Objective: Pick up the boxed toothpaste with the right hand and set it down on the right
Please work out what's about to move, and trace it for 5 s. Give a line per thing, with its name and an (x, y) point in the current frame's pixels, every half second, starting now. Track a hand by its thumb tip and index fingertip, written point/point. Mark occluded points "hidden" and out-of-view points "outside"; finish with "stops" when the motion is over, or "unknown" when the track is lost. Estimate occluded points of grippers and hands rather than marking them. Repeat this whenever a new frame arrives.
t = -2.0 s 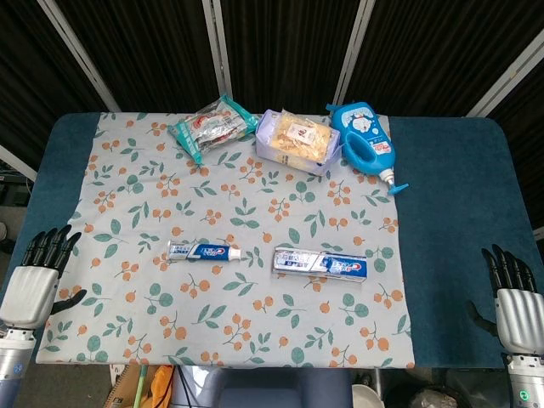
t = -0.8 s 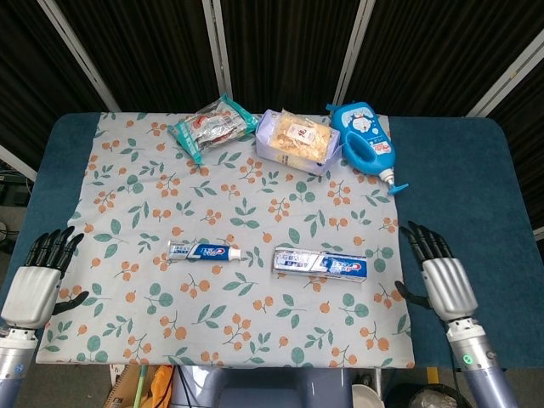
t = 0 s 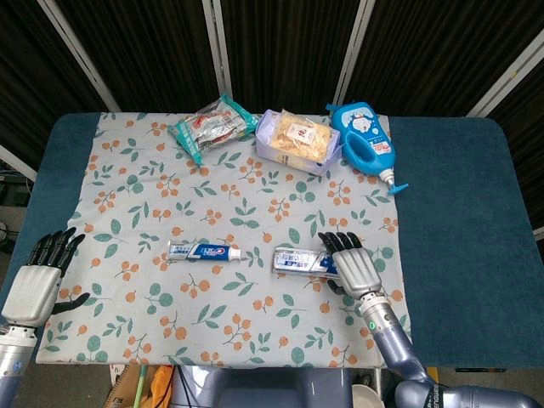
toothpaste box: (320, 264) (320, 264) (320, 264) (320, 266) (320, 270) (330, 265) (349, 261) (363, 260) stops
toothpaste tube: (204, 252) (204, 252) (204, 252) (204, 252) (204, 252) (204, 252) (204, 252) (204, 252) (203, 253) (201, 246) (228, 204)
left robot hand: (89, 294)/(84, 235) (89, 294)/(84, 235) (90, 295)/(86, 235) (90, 295)/(85, 235) (89, 294)/(84, 235) (94, 292)/(89, 232) (125, 271)/(132, 221) (165, 259)/(180, 220) (184, 264)/(199, 234) (184, 256)/(200, 230) (208, 210)/(226, 188)
right robot hand: (328, 280)/(320, 233) (326, 279)/(317, 237) (337, 280)/(331, 241) (322, 281)/(316, 244) (314, 281)/(313, 251) (322, 275)/(322, 248) (341, 271)/(342, 242) (353, 268)/(356, 239) (357, 266)/(362, 236) (357, 265)/(362, 235) (354, 267)/(358, 237)

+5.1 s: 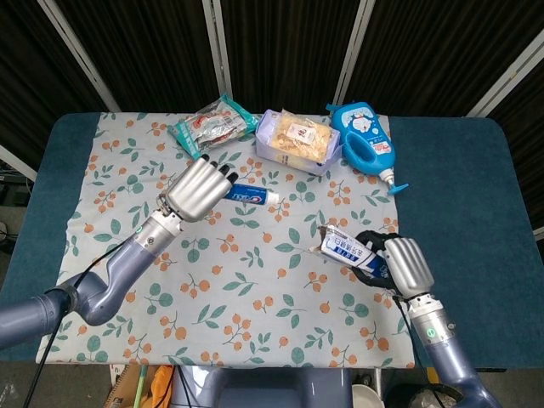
toothpaste box: (366, 259) (364, 262) (366, 259) (366, 260) (369, 258) (372, 252) (377, 241) (399, 223) (456, 202) (463, 205) (447, 210)
toothpaste tube: (237, 192) (294, 194) (292, 201) (275, 208) (304, 225) (335, 219) (363, 201) (401, 181) (484, 165) hidden (498, 218)
left robot hand: (216, 197)/(235, 177) (274, 192)/(294, 176) (273, 200)/(295, 185) (257, 207)/(277, 193) (283, 222)/(303, 208) (319, 206)/(352, 207) (353, 186)/(407, 196) (331, 212)/(387, 181) (174, 226)/(211, 179) (129, 255)/(142, 210) (116, 285)/(124, 238)
right robot hand: (353, 268)/(357, 237) (350, 270)/(354, 240) (354, 268)/(359, 237) (353, 269)/(358, 238) (354, 267)/(361, 235) (360, 260)/(369, 228) (369, 248)/(383, 218) (391, 232)/(413, 204) (448, 210)/(490, 182) (456, 212)/(497, 169) (432, 218)/(470, 171)

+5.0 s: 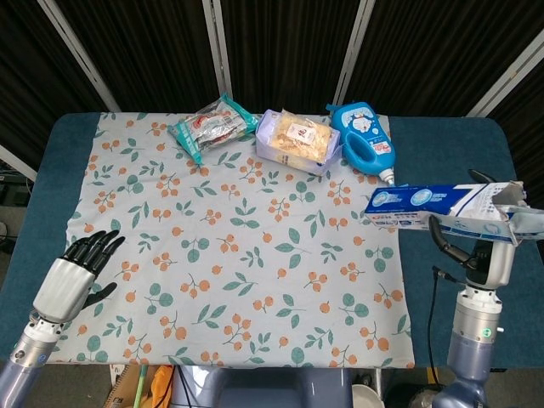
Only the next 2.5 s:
toothpaste box: (447, 210) (444, 211) (414, 225) (390, 276) (376, 291) (372, 292)
right robot hand: (432, 218)/(470, 171) (428, 218)/(468, 194) (403, 231)/(432, 207) (383, 281)/(393, 244) (373, 294)/(375, 247) (372, 289)/(374, 239)

